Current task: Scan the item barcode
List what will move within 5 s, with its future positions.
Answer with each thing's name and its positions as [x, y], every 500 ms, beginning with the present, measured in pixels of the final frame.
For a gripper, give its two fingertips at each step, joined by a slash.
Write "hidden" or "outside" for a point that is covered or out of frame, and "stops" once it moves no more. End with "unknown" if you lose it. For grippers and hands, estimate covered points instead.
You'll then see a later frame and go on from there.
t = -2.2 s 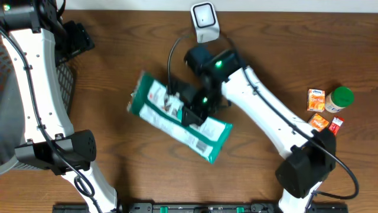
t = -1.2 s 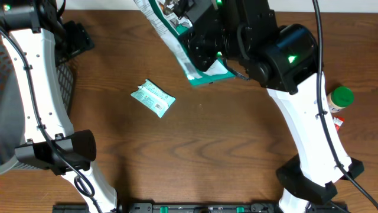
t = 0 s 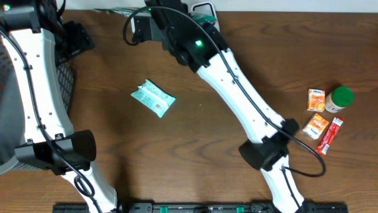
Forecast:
green and white 3M package: [158, 15] [174, 3] [173, 13] [176, 18] [174, 6] [268, 34] [270, 44] [273, 61] [275, 70] [275, 70] [283, 76]
robot's right gripper: [171, 18]/[171, 18] [183, 5]/[183, 5] [179, 16]/[179, 16] [183, 27]/[183, 27] [181, 11]/[181, 11] [241, 8]/[241, 8] [289, 55]/[289, 55] [279, 75]/[303, 78] [282, 74]/[286, 75] [266, 61]/[266, 61] [276, 77]/[276, 77]

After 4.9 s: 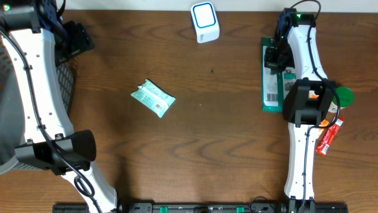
green and white 3M package: [282, 75] [286, 79] [288, 81] [292, 86] [297, 91] [299, 96] stops
small mint wipes packet: [154, 98] [154, 98] [154, 98] [154, 98] [154, 98] [154, 98] [154, 98] [154, 98] [156, 101] [166, 112] [168, 119]
small orange box: [316, 100] [316, 100] [317, 101] [320, 102] [325, 104] hidden hidden [330, 109] stops
small orange box: [315, 126] [316, 127] [317, 128] [321, 130] [327, 133] hidden hidden [333, 139] stops
jar with green lid: [339, 99] [339, 99] [339, 99] [340, 100] [347, 103] [352, 104] stops
red stick sachet: [330, 135] [330, 135] [331, 135] [332, 137] [338, 141] [344, 144] stops
robot's right gripper: [273, 74]/[273, 74] [281, 83]/[281, 83] [284, 92]/[284, 92] [286, 95]/[286, 95] [297, 105]/[297, 105] [302, 96]/[302, 96] [224, 71]/[239, 68] [153, 81]/[167, 70] [150, 96]/[156, 92] [167, 110]/[173, 105] [157, 125]/[169, 115]

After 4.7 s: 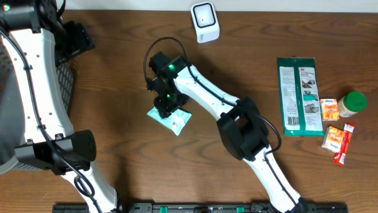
small mint wipes packet: [169, 117] [167, 120] [167, 120] [167, 120] [167, 120] [164, 127] [161, 136] [157, 144] [157, 146] [157, 146] [156, 149]
robot's right gripper: [162, 117]/[171, 111] [157, 124]/[170, 114] [171, 105]/[184, 97] [166, 109]/[175, 103] [165, 112]/[171, 107] [158, 125]/[163, 122] [151, 139]/[156, 134] [147, 146]/[159, 131] [151, 135]/[156, 129] [157, 127]/[161, 123] [160, 139]/[164, 134]

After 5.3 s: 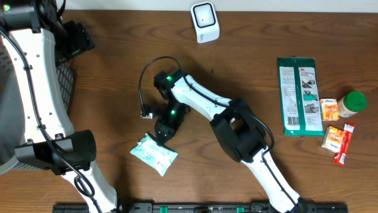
small mint wipes packet: [154, 154] [154, 154] [152, 162] [151, 166] [151, 170] [151, 180] [150, 187] [150, 189] [149, 190] [149, 179] [149, 149]
robot's right gripper: [159, 145]/[162, 141] [155, 147]/[157, 143] [150, 159]/[151, 155] [149, 159]/[151, 152] [150, 172]/[152, 167] [150, 179]/[152, 174] [149, 187]/[150, 183] [149, 187]/[150, 183] [149, 188]/[150, 186] [150, 187]/[150, 187] [151, 150]/[151, 150]

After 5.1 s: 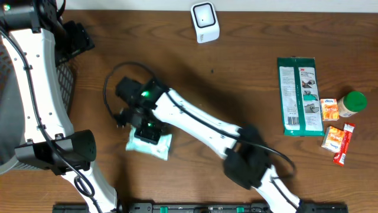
small mint wipes packet: [149, 143] [155, 106] [142, 67] hidden hidden hidden [195, 9] [192, 15] [189, 9] hidden [246, 64]
robot's right gripper: [150, 139]/[150, 139] [159, 102]/[159, 102] [152, 62]/[152, 62] [160, 42]/[160, 42] [162, 30]/[162, 30] [186, 5]/[186, 5] [197, 8]/[197, 8] [195, 21]/[195, 21] [194, 17]/[194, 17] [210, 34]/[210, 34] [252, 72]/[252, 72]

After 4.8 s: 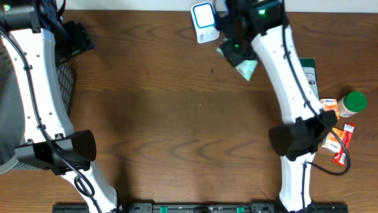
small mint wipes packet: [237, 59] [258, 71] [278, 82] [291, 89] stops
robot's right gripper: [238, 59]/[238, 59] [273, 84]/[273, 84] [274, 86]/[300, 88] [274, 85]/[300, 86] [274, 85]/[300, 86] [274, 85]/[300, 86] [274, 85]/[300, 86] [274, 85]/[300, 86] [272, 81]/[298, 81] [281, 55]/[316, 51] [296, 69]/[344, 58]

